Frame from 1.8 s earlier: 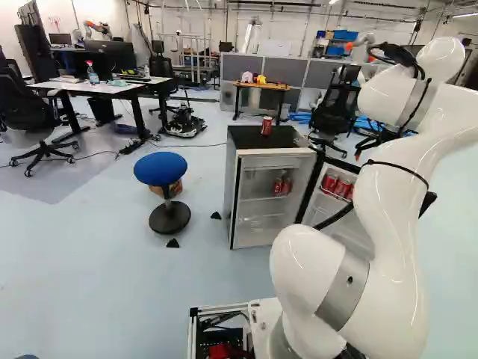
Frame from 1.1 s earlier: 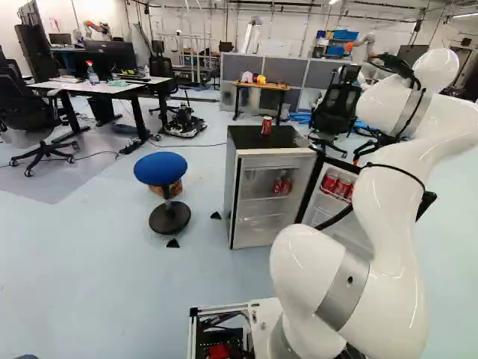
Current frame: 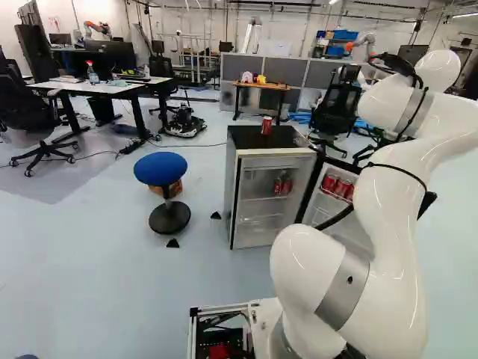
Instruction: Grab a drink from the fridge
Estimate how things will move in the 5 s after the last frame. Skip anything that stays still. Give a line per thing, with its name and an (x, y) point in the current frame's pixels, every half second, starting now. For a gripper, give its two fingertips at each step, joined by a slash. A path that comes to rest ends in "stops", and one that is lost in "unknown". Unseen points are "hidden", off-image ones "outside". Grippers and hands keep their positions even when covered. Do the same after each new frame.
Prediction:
black mini fridge door: (353, 218) (353, 219) (351, 224) (347, 228) (340, 231) (332, 232) (322, 232) (314, 231) (307, 229) (298, 226) (292, 225)
robot's right gripper: (354, 172)/(386, 185) (354, 175)/(386, 189) (353, 178)/(387, 193) (352, 182)/(386, 197) (349, 185)/(384, 201) (344, 188)/(381, 205) (340, 191)/(376, 208) (335, 192)/(371, 209) (330, 194)/(366, 210) (322, 195)/(358, 210) (315, 195)/(350, 209)

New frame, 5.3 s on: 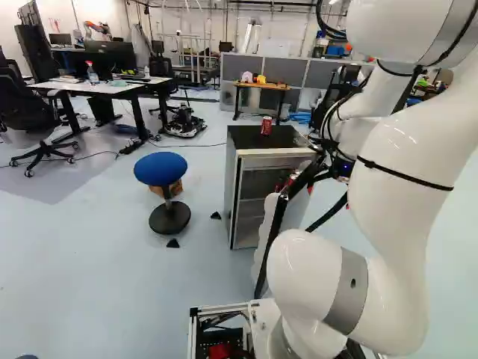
black mini fridge door: (289, 222) (284, 220) (280, 216) (277, 213) (275, 210) (274, 208) (274, 206) (273, 205) stops
robot's right gripper: (310, 194)/(345, 207) (302, 191)/(336, 202) (293, 185)/(326, 195) (283, 181)/(315, 188) (273, 180)/(304, 186) (263, 178)/(294, 181) (257, 175)/(287, 178) (255, 172)/(284, 174) (253, 169)/(282, 172) stops

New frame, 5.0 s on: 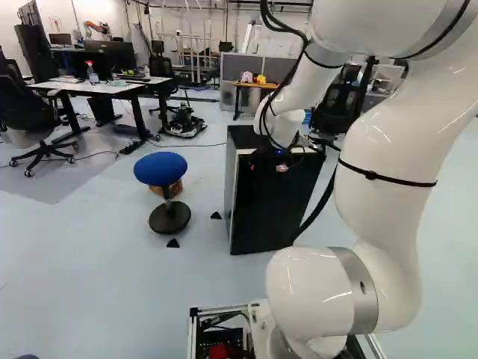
robot's right gripper: (252, 166)/(280, 168) (253, 165)/(280, 167) (253, 171)/(282, 173) (254, 167)/(284, 169) (256, 154)/(286, 156) (257, 138)/(286, 140) (258, 124)/(286, 127) (258, 120)/(284, 122) (258, 118)/(283, 121) stops

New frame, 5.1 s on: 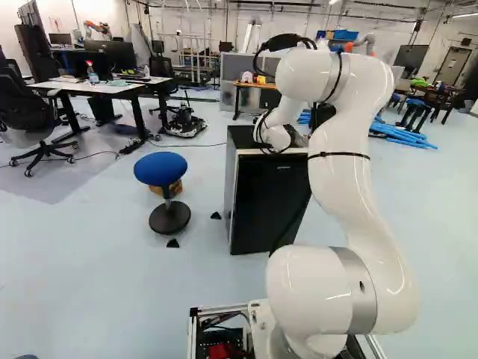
robot's right gripper: (258, 117)/(280, 120) (258, 121)/(280, 123) (258, 122)/(280, 124) (262, 122)/(275, 123) (264, 119)/(273, 120) (265, 113)/(274, 113) (265, 113)/(274, 113) (264, 113)/(273, 114) (262, 114)/(272, 115) (260, 119)/(270, 120) (257, 129)/(268, 129)

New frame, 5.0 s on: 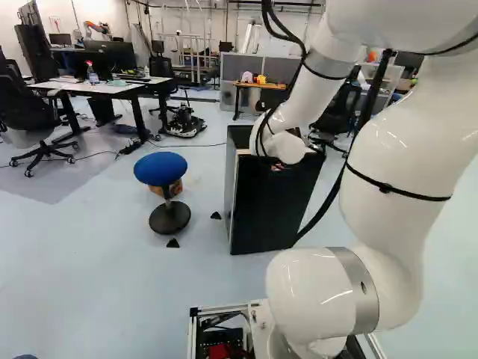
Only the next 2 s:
red soda can: hidden hidden (262, 156) (262, 164) (263, 165)
robot's right gripper: (257, 128)/(268, 128) (255, 140)/(266, 141) (254, 152)/(266, 152) (254, 159)/(266, 159) (253, 161)/(266, 161)

